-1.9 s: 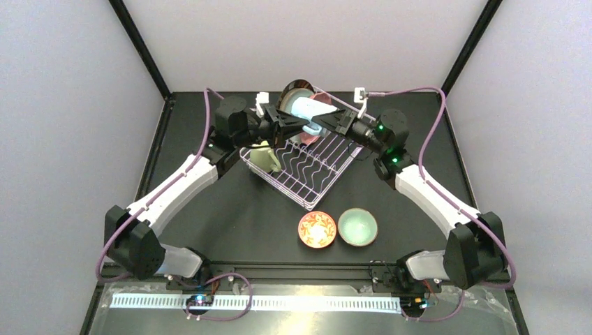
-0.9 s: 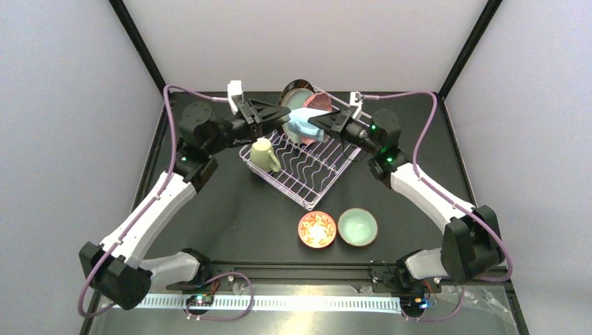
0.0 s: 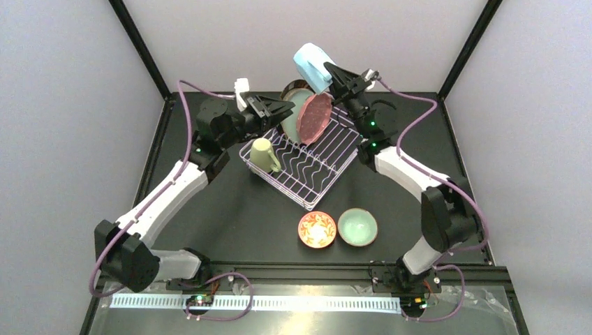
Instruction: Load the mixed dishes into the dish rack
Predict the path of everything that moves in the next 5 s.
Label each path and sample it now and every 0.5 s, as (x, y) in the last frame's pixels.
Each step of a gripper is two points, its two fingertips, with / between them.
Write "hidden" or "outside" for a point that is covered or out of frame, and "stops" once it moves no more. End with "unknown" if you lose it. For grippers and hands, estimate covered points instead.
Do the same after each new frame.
light blue mug: (315, 68) (316, 47) (312, 37) (305, 33) (301, 35) (299, 37) (301, 38) (307, 38) (310, 39) (313, 43) (305, 44)
left gripper: (295, 104)/(292, 112) (304, 79)/(304, 89) (304, 65)/(309, 77) (298, 60)/(307, 71) (292, 56)/(302, 66) (292, 54)/(302, 65) (294, 52)/(304, 63) (299, 50)/(305, 61) (302, 51)/(305, 61) (302, 52)/(304, 62) (292, 49)/(294, 60)
right gripper: (324, 62)/(325, 73) (328, 44)/(327, 56) (326, 35)/(324, 46) (320, 31)/(317, 42) (315, 34)/(312, 45) (312, 37)/(310, 47) (315, 40)/(312, 48) (321, 46)/(315, 51) (323, 53)/(316, 56) (321, 58)/(314, 62) (316, 64)/(308, 68)

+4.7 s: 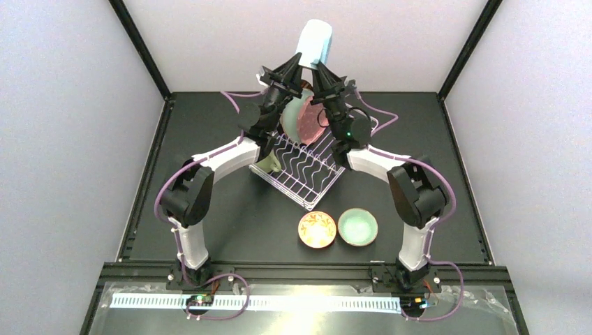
light blue mug: (314, 44) (299, 44) (299, 55) (300, 65) (298, 79) (296, 83) (297, 87) (299, 90) (301, 90) (305, 91) (312, 90)
left gripper: (302, 52)/(303, 63) (285, 47)/(288, 58) (287, 55)/(287, 64) (290, 63)/(286, 70) (290, 76)/(286, 81) (288, 81)/(283, 86) (289, 85)/(284, 90) (291, 87)/(286, 92) (293, 88)/(288, 92) (297, 89)/(292, 94) (303, 90)/(299, 94)
right gripper: (320, 61)/(313, 65) (313, 67)/(304, 69) (310, 75)/(307, 79) (306, 84)/(309, 88) (309, 102)/(313, 106) (307, 110)/(311, 116) (306, 112)/(310, 117) stops

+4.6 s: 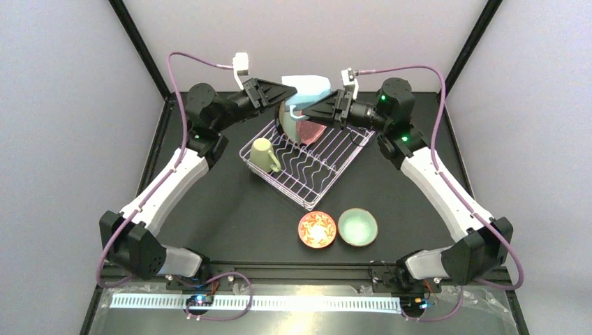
light blue mug: (306, 92) (313, 90) (320, 88) (317, 89) (314, 87) (310, 97) (304, 135) (300, 156) (296, 164) (291, 172) (288, 171)
left gripper: (298, 90)/(293, 94) (305, 90)/(300, 94) (312, 90)/(307, 94) (310, 93)/(306, 98) (303, 98)/(299, 103) (258, 93)/(253, 102) (251, 106)/(248, 115) (250, 111)/(247, 121) stops
right gripper: (302, 111)/(305, 118) (302, 110)/(306, 118) (302, 108)/(306, 117) (302, 110)/(306, 117) (302, 110)/(305, 116) (304, 120)/(306, 124) (308, 154)/(312, 157) (308, 171)/(313, 173) (305, 179)/(310, 180) (302, 187)/(306, 187) (298, 185)/(302, 185)

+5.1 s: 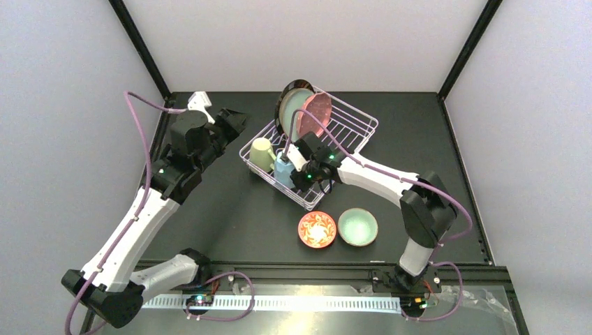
left gripper: (250, 115)/(247, 124) (250, 114)/(247, 123) (252, 114)/(248, 123) (253, 115)/(249, 123) (253, 115)/(249, 123) (261, 123)/(256, 130) (273, 154)/(269, 159) (284, 186)/(280, 187) (294, 209)/(290, 207) (302, 229)/(298, 223) (303, 229)/(298, 225)
right gripper: (297, 185)/(302, 185) (300, 189)/(304, 189) (301, 191)/(307, 189) (301, 189)/(308, 186) (301, 183)/(309, 180) (311, 173)/(320, 170) (329, 184)/(338, 182) (340, 199)/(349, 198) (345, 207)/(355, 207) (350, 213)/(359, 213) (350, 210)/(359, 210)

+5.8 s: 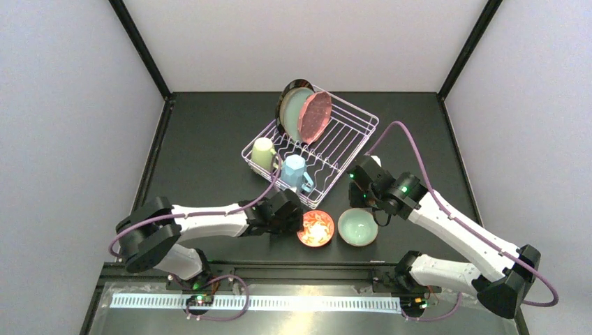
orange patterned bowl: (315, 229) (303, 231) (296, 219) (330, 167) (327, 151) (324, 134) (321, 121) (322, 122) (323, 124) (324, 127) (324, 129)
left gripper: (305, 229)/(298, 229) (292, 232)/(285, 232) (289, 222)/(284, 224) (341, 178)/(345, 186) (329, 158)/(334, 166) (317, 138)/(322, 146) (308, 122)/(313, 129) (310, 119)/(313, 128) (312, 119)/(314, 128) (312, 123)/(315, 131) (312, 126)/(315, 134)
right gripper: (351, 205)/(359, 205) (353, 206)/(361, 206) (358, 200)/(365, 202) (368, 181)/(371, 193) (372, 185)/(374, 197) (375, 188)/(376, 201) (378, 190)/(377, 204) (375, 189)/(377, 203) (373, 189)/(376, 203) stops

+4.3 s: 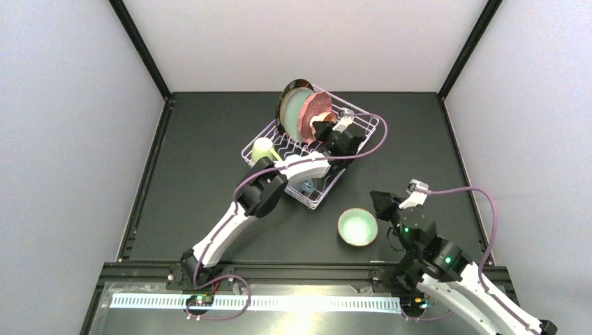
right gripper: (371, 192)/(375, 205) (371, 193)/(375, 205) (371, 195)/(375, 206) (371, 195)/(376, 206) (371, 195)/(376, 206) (372, 194)/(376, 206) (374, 192)/(378, 204) (377, 191)/(381, 203) (381, 191)/(386, 203) (385, 190)/(389, 202) (386, 188)/(390, 200)

